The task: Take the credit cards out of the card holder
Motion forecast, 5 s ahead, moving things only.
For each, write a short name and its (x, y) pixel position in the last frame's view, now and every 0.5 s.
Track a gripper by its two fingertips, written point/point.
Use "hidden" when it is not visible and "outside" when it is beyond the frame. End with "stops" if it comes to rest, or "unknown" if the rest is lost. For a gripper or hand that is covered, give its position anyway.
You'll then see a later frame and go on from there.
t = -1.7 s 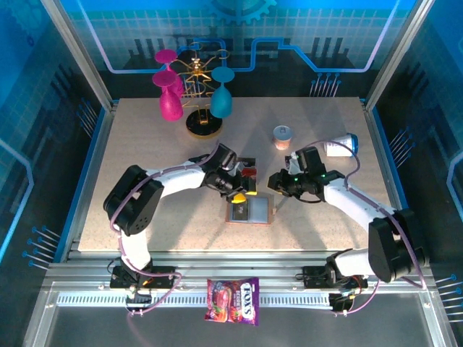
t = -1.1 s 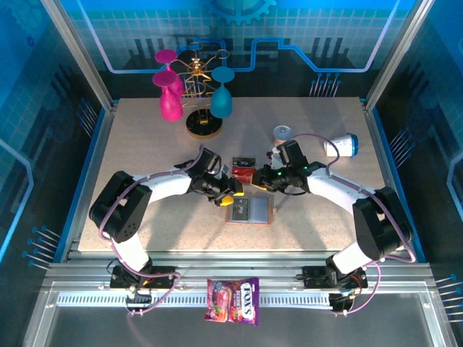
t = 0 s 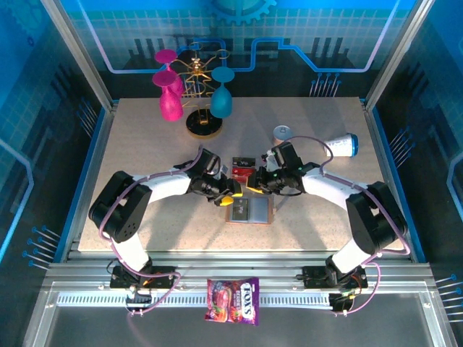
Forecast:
robot's left gripper: (233, 201)/(241, 195) (232, 204)/(237, 201) (234, 203)/(238, 201) (235, 205)/(238, 202) (235, 205)/(238, 203) (235, 205)/(238, 203) (235, 205)/(238, 203) (234, 206)/(238, 204) (234, 206)/(238, 204) (234, 206)/(237, 204) (239, 207)/(241, 206)
robot's right gripper: (247, 186)/(250, 188) (242, 193)/(246, 195) (245, 200)/(249, 202) (245, 204)/(249, 206) (244, 207)/(248, 209) (244, 208)/(249, 210) (246, 208)/(251, 210) (246, 208)/(251, 210) (248, 208)/(253, 209) (249, 203)/(254, 205) (252, 205)/(256, 207)

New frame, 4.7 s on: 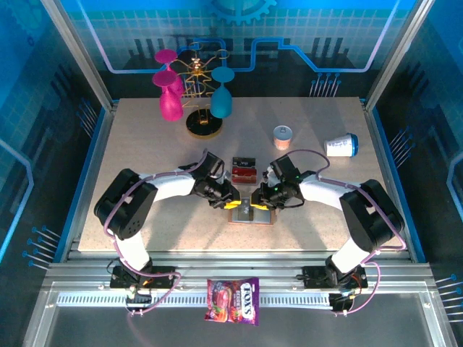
black VIP card: (246, 210) (246, 210) (246, 210) (246, 210) (246, 209) (249, 209) (256, 209) stops
robot's right gripper: (252, 204)/(256, 206) (251, 205)/(255, 207) (252, 208)/(256, 210) (251, 208)/(254, 210) (251, 209)/(253, 210) (254, 207)/(255, 207) (264, 208)/(265, 208) stops

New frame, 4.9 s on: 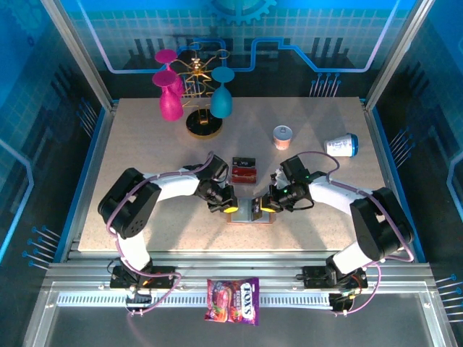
black VIP card: (257, 208) (259, 200) (255, 189) (250, 177) (245, 163) stops
robot's left gripper: (235, 209)/(236, 209) (227, 198)/(229, 197) (220, 199)/(222, 198) (214, 201)/(216, 200) (212, 202)/(213, 201) (210, 201)/(212, 200) (210, 201)/(212, 199) (210, 201)/(212, 199) (216, 201)/(218, 200) (226, 203)/(228, 202) (229, 207)/(231, 206)
robot's right gripper: (262, 208)/(262, 208) (264, 196)/(264, 196) (259, 191)/(259, 191) (253, 176)/(254, 176) (248, 161)/(248, 161) (248, 156)/(248, 156) (248, 160)/(248, 160) (250, 158)/(250, 153) (251, 159)/(253, 155) (249, 172)/(253, 168) (251, 188)/(253, 187)

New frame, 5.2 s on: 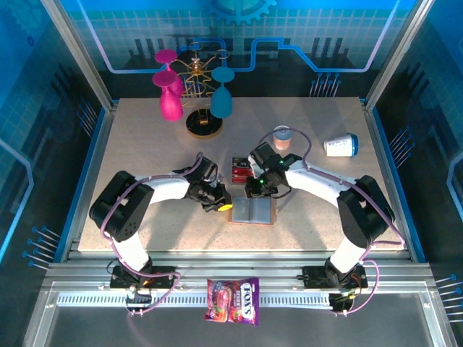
robot's left gripper: (230, 207)/(232, 206) (231, 208)/(232, 207) (230, 210)/(231, 209) (229, 210)/(231, 209) (228, 210)/(230, 209) (227, 211)/(228, 210) (233, 204)/(236, 202) (236, 208)/(241, 205) (238, 209)/(242, 206) (239, 207)/(243, 205) (243, 202)/(248, 199)
robot's right gripper: (248, 195)/(250, 195) (239, 202)/(243, 202) (239, 207)/(244, 208) (239, 209)/(246, 210) (239, 209)/(247, 210) (242, 209)/(249, 210) (245, 208)/(250, 210) (247, 209)/(250, 210) (247, 209)/(250, 210) (247, 208)/(250, 209) (256, 198)/(259, 200)

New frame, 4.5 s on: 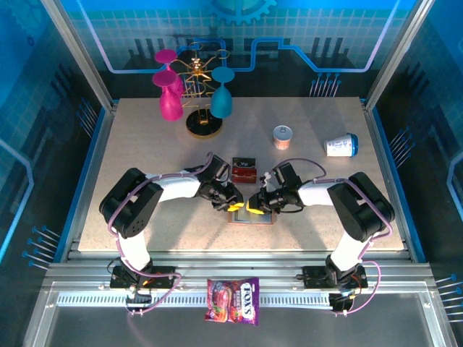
robot's left gripper: (239, 207)/(243, 205) (243, 202)/(247, 200) (255, 198)/(263, 194) (260, 206)/(270, 201) (259, 206)/(270, 201) (249, 205)/(259, 200) (233, 208)/(243, 202) (229, 210)/(237, 204) (230, 210)/(236, 206) (232, 210)/(234, 208) (234, 210)/(235, 210)
robot's right gripper: (247, 208)/(250, 209) (255, 199)/(258, 200) (270, 191)/(273, 193) (277, 190)/(280, 192) (277, 191)/(280, 194) (271, 195)/(274, 197) (253, 199)/(256, 201) (244, 204)/(248, 206) (245, 212)/(249, 214) (244, 209)/(248, 210) (243, 208)/(248, 209)

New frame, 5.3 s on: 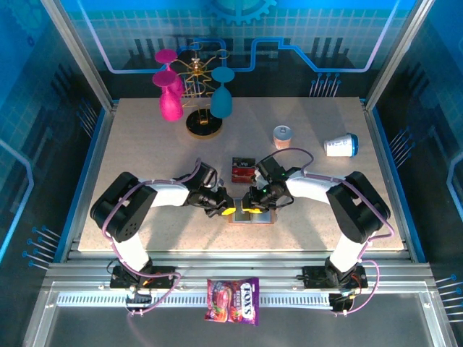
black VIP card: (243, 210) (245, 210) (245, 210) (245, 210) (245, 210) (245, 210) (245, 210) (250, 210) (256, 210) stops
robot's right gripper: (244, 209)/(250, 210) (245, 209)/(251, 211) (246, 209)/(252, 211) (249, 206)/(254, 208) (250, 207)/(255, 209) (250, 208)/(254, 210) (250, 208)/(252, 210) (253, 208)/(254, 209) (262, 208)/(263, 208) (264, 207)/(265, 207) (260, 207)/(262, 208)

